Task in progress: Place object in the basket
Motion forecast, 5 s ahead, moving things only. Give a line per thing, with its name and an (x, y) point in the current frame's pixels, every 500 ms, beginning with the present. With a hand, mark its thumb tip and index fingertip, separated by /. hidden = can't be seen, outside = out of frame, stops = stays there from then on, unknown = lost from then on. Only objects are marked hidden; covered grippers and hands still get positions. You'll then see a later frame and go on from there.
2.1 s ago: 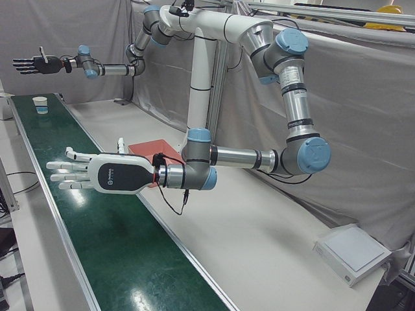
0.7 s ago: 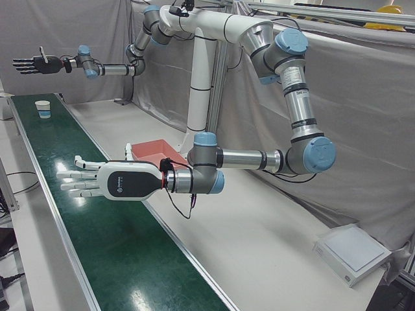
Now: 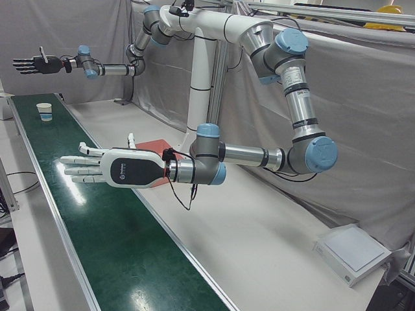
white paper cup with blue band: (45, 111) (46, 113) (47, 115) (48, 117) (50, 119) (51, 121) (52, 123) (54, 125) (55, 127) (56, 129) (57, 131)
right robot hand: (131, 134)/(82, 143) (134, 135)/(86, 144) (136, 136)/(89, 145) (128, 146)/(80, 156) (120, 155)/(71, 167) (111, 164)/(62, 178) (110, 167)/(61, 180) stops

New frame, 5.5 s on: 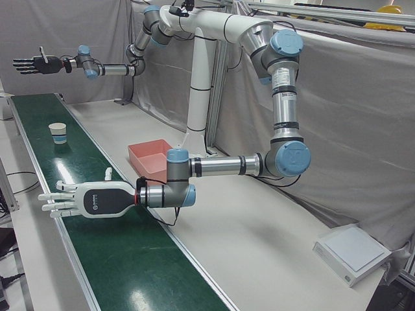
white paper cup with blue band: (58, 133) (60, 135) (61, 137) (63, 140) (65, 143) (66, 145) (68, 148) (70, 151) (71, 154) (74, 157) (76, 160)
right robot hand: (110, 168)/(60, 182) (110, 167)/(60, 180) (110, 165)/(60, 177) (110, 162)/(61, 175) (110, 162)/(61, 174) (110, 161)/(62, 173) (110, 159)/(61, 172) (110, 158)/(61, 170) stops

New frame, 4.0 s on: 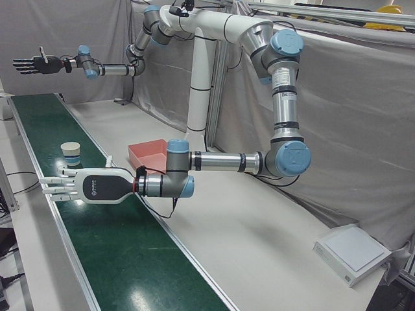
white paper cup with blue band: (71, 154) (73, 157) (76, 160) (77, 163) (79, 166) (81, 170) (84, 173) (86, 177) (88, 181) hidden hidden
right robot hand: (110, 156)/(61, 168) (111, 156)/(61, 168) (111, 156)/(62, 167) (112, 157)/(64, 167) (113, 158)/(66, 168) (113, 160)/(66, 170) (112, 160)/(66, 171) (110, 161)/(66, 171) (109, 163)/(64, 172) stops

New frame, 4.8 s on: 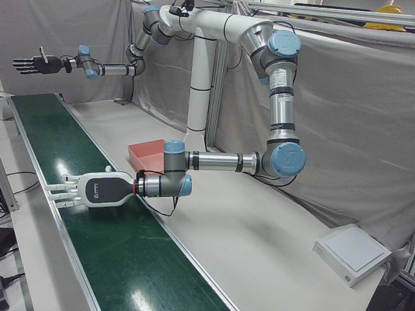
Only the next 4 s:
white paper cup with blue band: hidden hidden hidden hidden hidden hidden hidden (169, 148) (172, 167)
right robot hand: (108, 167)/(65, 176) (104, 159)/(72, 164) (100, 152)/(79, 152) (111, 141)/(97, 140) (136, 128)/(124, 126) (154, 119)/(145, 118) (159, 121)/(149, 122) (163, 123)/(152, 125) (166, 122)/(152, 125)

